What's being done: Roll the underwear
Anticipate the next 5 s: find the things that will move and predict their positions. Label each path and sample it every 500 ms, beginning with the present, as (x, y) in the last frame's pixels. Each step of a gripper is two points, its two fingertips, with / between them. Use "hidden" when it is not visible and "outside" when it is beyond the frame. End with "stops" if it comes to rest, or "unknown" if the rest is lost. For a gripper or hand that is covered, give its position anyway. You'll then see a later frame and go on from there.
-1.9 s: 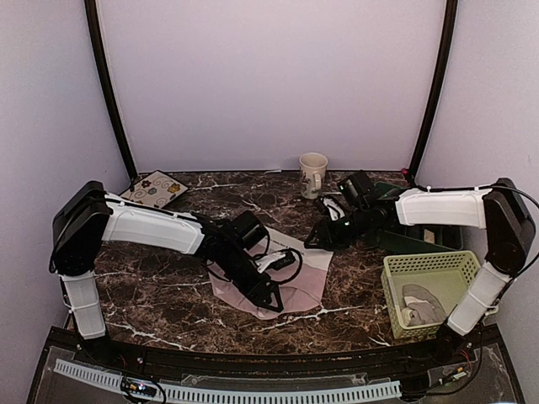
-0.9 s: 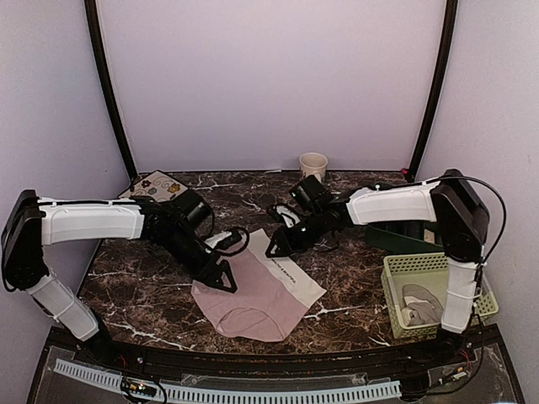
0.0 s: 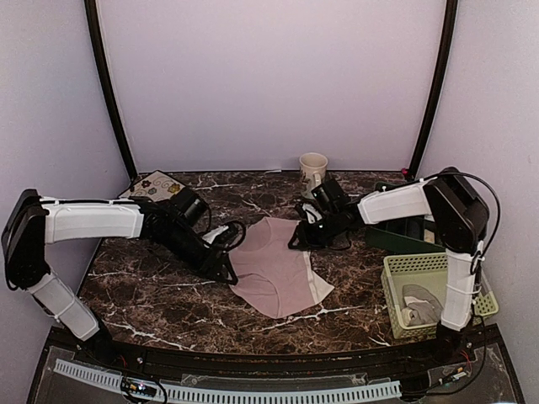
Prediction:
pink underwear with white waistband: (275, 268) (275, 268) (258, 282) (254, 286) (254, 290) stops
robot's left gripper: (224, 280)/(236, 283) (246, 291)/(258, 295) (209, 314)/(221, 317) (207, 313)/(219, 316) (209, 318)/(222, 323) (219, 225)/(230, 225) (231, 219)/(239, 220) (236, 228)/(242, 228) (240, 234)/(245, 233) (244, 236)/(248, 237) (244, 238)/(247, 238)
robot's right gripper: (289, 246)/(297, 246) (296, 241)/(305, 241) (301, 268)/(308, 267) (286, 297)/(292, 296) (291, 310)/(299, 306) (297, 229)/(308, 227) (291, 241)/(299, 237) (289, 246)/(294, 243) (292, 249)/(293, 249) stops

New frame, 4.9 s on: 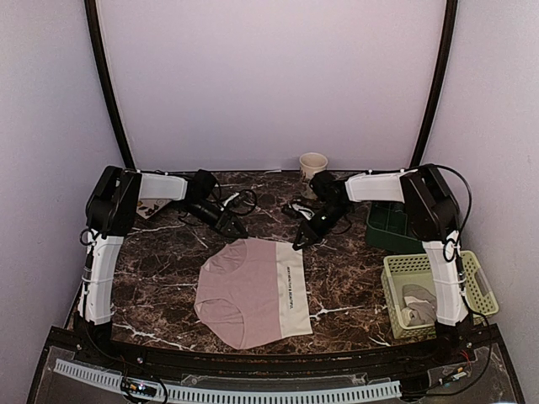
pink underwear with white waistband: (253, 292) (254, 292) (256, 283) (258, 274) (258, 279) (256, 282) (255, 279) (255, 278) (256, 280) stops
robot's left gripper: (244, 237)/(248, 238) (244, 238)/(247, 239) (243, 237)/(244, 237) (244, 221)/(245, 221) (237, 237)/(237, 237) (231, 277)/(231, 277) (230, 252)/(231, 252) (225, 249)/(226, 250) (224, 277)/(224, 277) (225, 283)/(225, 283) (227, 288)/(227, 288)
robot's right gripper: (296, 248)/(296, 248) (296, 248)/(296, 248) (297, 247)/(297, 247) (299, 226)/(299, 226) (297, 239)/(297, 239) (295, 277)/(295, 277) (293, 258)/(293, 258) (293, 258)/(294, 258) (298, 279)/(298, 279) (298, 279)/(298, 279) (300, 286)/(300, 285)

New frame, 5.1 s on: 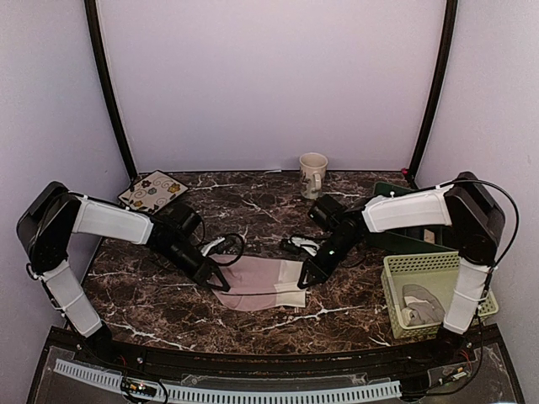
robot's left gripper: (227, 289)/(228, 289) (226, 295)/(229, 297) (222, 271)/(227, 277) (253, 276)/(255, 288) (288, 290)/(287, 304) (292, 304)/(290, 316) (292, 307)/(292, 308) (298, 300)/(298, 300) (301, 295)/(301, 295) (304, 294)/(304, 295) (296, 281)/(298, 297)
robot's right gripper: (300, 287)/(300, 286) (307, 300)/(311, 296) (306, 291)/(313, 290) (315, 285)/(319, 287) (306, 287)/(306, 287) (300, 296)/(300, 296) (303, 298)/(303, 298) (305, 300)/(305, 300) (306, 302)/(306, 302) (306, 303)/(306, 303) (319, 304)/(325, 305)

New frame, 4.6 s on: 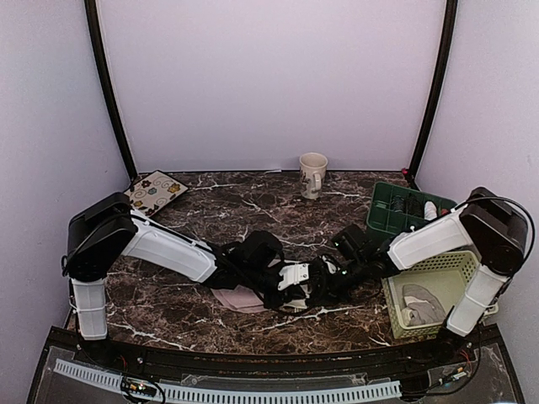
robot's left gripper: (304, 296)/(304, 298) (290, 271)/(292, 286) (236, 288)/(242, 297) (227, 301)/(233, 307) (220, 283)/(228, 289) (222, 259)/(228, 261) (205, 272)/(210, 273) (201, 241)/(212, 251) (216, 238)/(226, 271) (232, 294)/(229, 319) (232, 296)/(230, 317)
robot's right gripper: (307, 303)/(308, 303) (316, 298)/(322, 299) (286, 296)/(291, 296) (287, 304)/(291, 304) (289, 300)/(296, 299) (289, 284)/(295, 285) (287, 284)/(293, 284) (289, 252)/(298, 245) (303, 247)/(316, 223) (307, 323)/(307, 309) (299, 323)/(299, 314)

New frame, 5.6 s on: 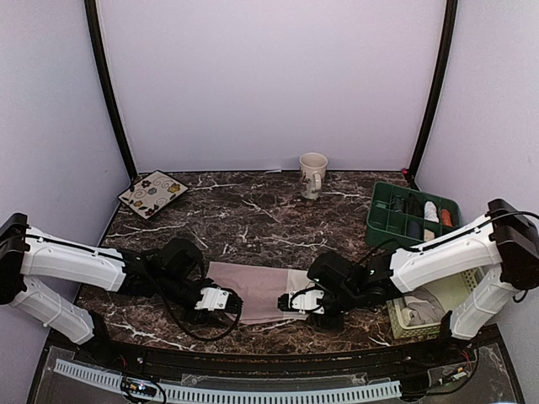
robot's left gripper: (232, 309)/(226, 326) (234, 312)/(229, 327) (239, 318)/(234, 330) (241, 315)/(237, 326) (241, 319)/(241, 320) (239, 317)/(239, 318) (243, 289)/(243, 289) (251, 272)/(251, 272) (251, 272)/(251, 273) (252, 270)/(252, 271) (253, 261)/(254, 269)
robot's right gripper: (307, 322)/(307, 313) (304, 318)/(304, 317) (304, 317)/(304, 317) (304, 317)/(304, 317) (306, 316)/(306, 315) (309, 314)/(309, 314) (311, 295)/(311, 295) (313, 283)/(313, 283) (310, 279)/(310, 279) (311, 278)/(311, 278) (310, 277)/(312, 272)

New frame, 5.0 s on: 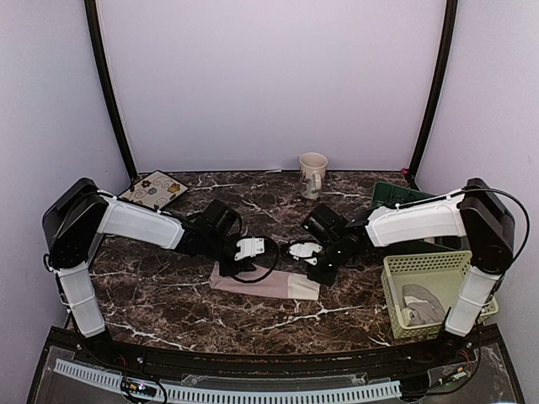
pink underwear with white waistband: (264, 283) (265, 283) (265, 283) (266, 288) (268, 289) (275, 283) (271, 295) (268, 301) stops
robot's left gripper: (253, 261)/(254, 269) (236, 235)/(245, 248) (215, 271)/(225, 275) (211, 281)/(218, 282) (223, 264)/(227, 265) (240, 232)/(250, 235) (221, 227)/(231, 232) (229, 285)/(232, 300) (248, 335)/(245, 352) (259, 339)/(256, 353) (258, 345)/(257, 346)
robot's right gripper: (310, 277)/(312, 272) (298, 261)/(308, 248) (293, 282)/(301, 275) (299, 289)/(300, 288) (294, 306)/(304, 303) (294, 297)/(304, 297) (284, 320)/(286, 320) (286, 315)/(293, 314) (261, 324)/(264, 323) (270, 334)/(271, 333) (271, 329)/(273, 328)

